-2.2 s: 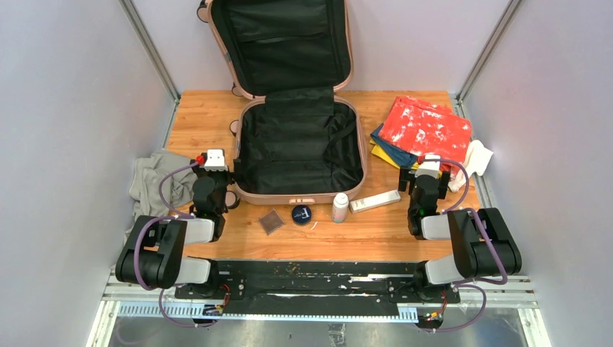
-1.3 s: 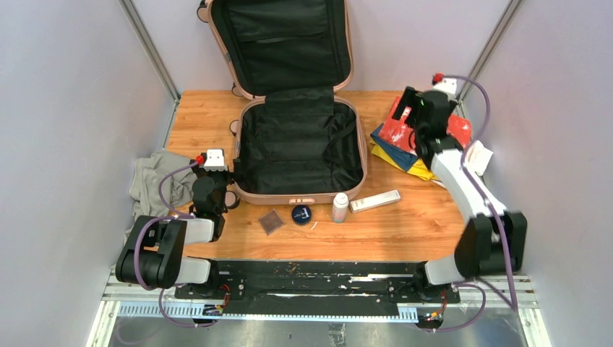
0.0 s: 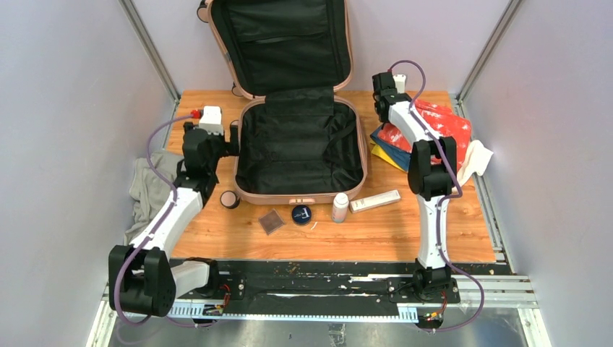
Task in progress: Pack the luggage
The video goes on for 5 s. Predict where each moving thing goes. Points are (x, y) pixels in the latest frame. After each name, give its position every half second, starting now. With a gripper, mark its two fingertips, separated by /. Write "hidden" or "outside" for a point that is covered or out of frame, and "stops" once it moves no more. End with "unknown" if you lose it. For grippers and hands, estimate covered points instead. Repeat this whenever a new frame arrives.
red patterned garment: (426, 131) (426, 131) (427, 132) (429, 132) (433, 129) (417, 112) (353, 111) (331, 117) (328, 125) (317, 144) (299, 148)
robot's left gripper: (204, 134)/(233, 135) (206, 140)/(235, 144) (208, 143)/(236, 146) (206, 143)/(235, 147) (202, 142)/(232, 146) (202, 142)/(232, 146) (199, 143)/(230, 148) stops
robot's right gripper: (393, 121)/(400, 121) (387, 113)/(411, 116) (392, 120)/(407, 121) (404, 117)/(409, 118) (426, 102)/(431, 104) (427, 87)/(433, 89) (343, 90)/(350, 90) (327, 87)/(333, 88) (319, 91)/(325, 93) (299, 112)/(305, 113) (259, 136)/(276, 138)

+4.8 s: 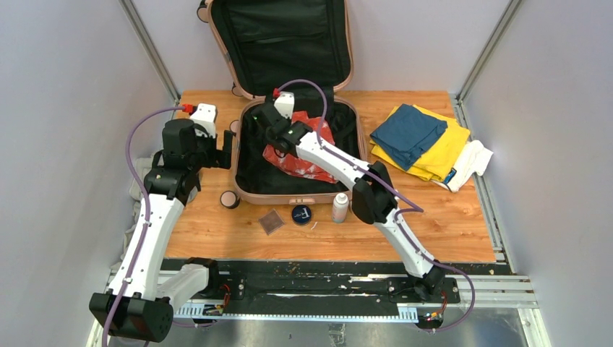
dark blue garment: (409, 135) (409, 135) (409, 135) (409, 135) (409, 135) (409, 136) (410, 136) (411, 137) (408, 141) (374, 127) (332, 140)
robot's left gripper: (198, 145)/(229, 150) (198, 144)/(229, 150) (203, 147)/(233, 153) (205, 143)/(235, 151) (209, 145)/(238, 153) (214, 146)/(242, 154) (216, 146)/(243, 154) (211, 145)/(239, 153) (210, 145)/(239, 153) (206, 138)/(235, 146) (202, 141)/(233, 148)
robot's right gripper: (274, 133)/(279, 134) (265, 129)/(276, 132) (275, 144)/(276, 144) (308, 108)/(334, 109) (388, 114)/(413, 125) (380, 123)/(403, 125) (382, 127)/(398, 128) (394, 125)/(397, 125) (396, 121)/(399, 122) (374, 106)/(377, 107) (310, 129)/(313, 129)

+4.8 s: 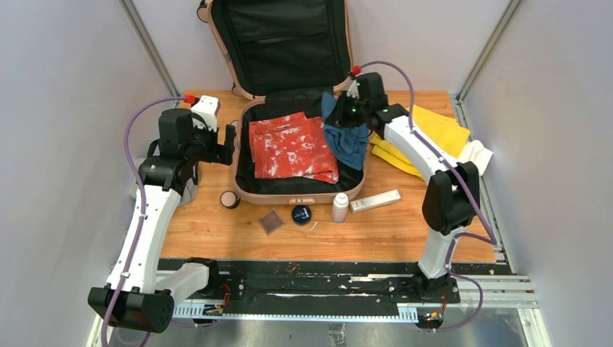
dark blue garment: (346, 133) (303, 155) (287, 158) (286, 156) stops
robot's right gripper: (327, 122)/(330, 122) (281, 151)/(284, 150) (265, 153)/(268, 152) (262, 151)/(273, 150) (266, 166)/(268, 166) (276, 144)/(292, 146) (371, 101)/(393, 109) (378, 128)/(398, 131) (387, 132)/(396, 133) (381, 130)/(400, 133) (390, 132)/(397, 134)

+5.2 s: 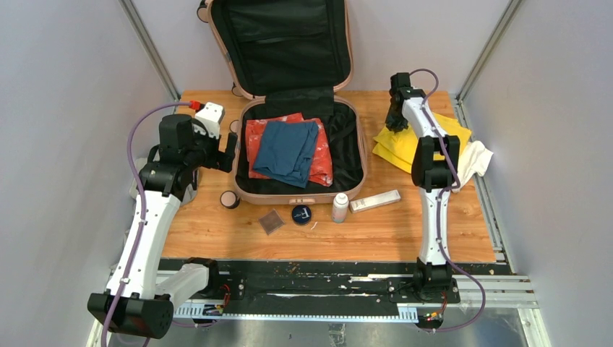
yellow garment: (422, 144) (421, 144) (420, 145) (420, 146) (420, 146) (420, 146) (419, 145) (417, 141) (394, 129) (340, 112) (286, 95)
robot's left gripper: (205, 144)/(234, 154) (204, 145)/(234, 154) (204, 149)/(233, 159) (207, 147)/(236, 157) (218, 150)/(244, 160) (217, 148)/(243, 159) (210, 145)/(238, 156) (209, 139)/(237, 149) (205, 139)/(234, 149) (182, 143)/(211, 142) (186, 147)/(214, 146)
robot's right gripper: (394, 132)/(396, 133) (395, 134)/(396, 134) (393, 128)/(414, 138) (440, 129)/(460, 147) (446, 147)/(463, 167) (440, 153)/(455, 169) (439, 158)/(446, 167) (440, 153)/(440, 154) (433, 124)/(434, 125) (398, 82)/(399, 83) (296, 82)/(297, 82)

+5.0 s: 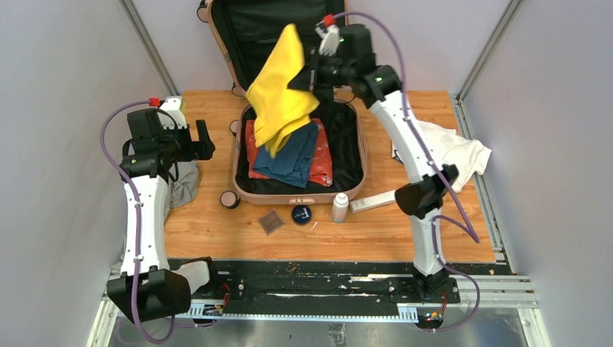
yellow garment: (282, 93) (259, 118) (267, 126) (277, 132) (284, 137) (287, 141) stops
robot's left gripper: (186, 147)/(214, 146) (187, 151)/(215, 150) (187, 150)/(215, 149) (187, 151)/(215, 150) (188, 151)/(216, 150) (196, 151)/(223, 151) (196, 158)/(223, 159) stops
robot's right gripper: (292, 85)/(293, 85) (261, 105)/(262, 105) (258, 92)/(259, 92) (288, 120)/(290, 120) (309, 141)/(326, 145) (306, 120)/(313, 121) (287, 160)/(295, 162) (258, 149)/(263, 150) (266, 142)/(283, 146) (383, 105)/(408, 115) (392, 133)/(416, 138)

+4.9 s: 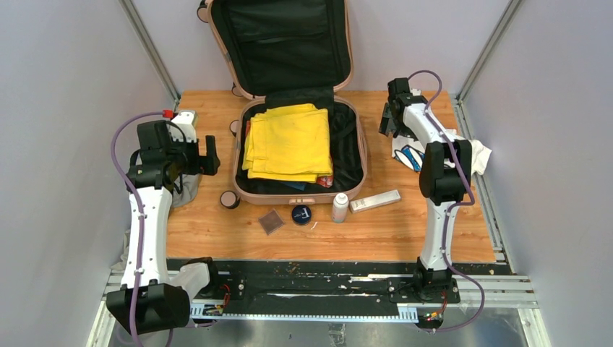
white shirt with blue print: (441, 152) (441, 152) (441, 152) (441, 152) (437, 153) (432, 154) (410, 146) (360, 128) (320, 136) (310, 138) (302, 139)
robot's right gripper: (391, 135)/(416, 140) (396, 140)/(420, 147) (396, 140)/(418, 148) (388, 139)/(410, 144) (395, 143)/(413, 148) (407, 148)/(408, 148) (384, 125)/(384, 125) (340, 108)/(340, 108) (289, 115)/(289, 115) (268, 131)/(268, 131) (264, 127)/(264, 127)

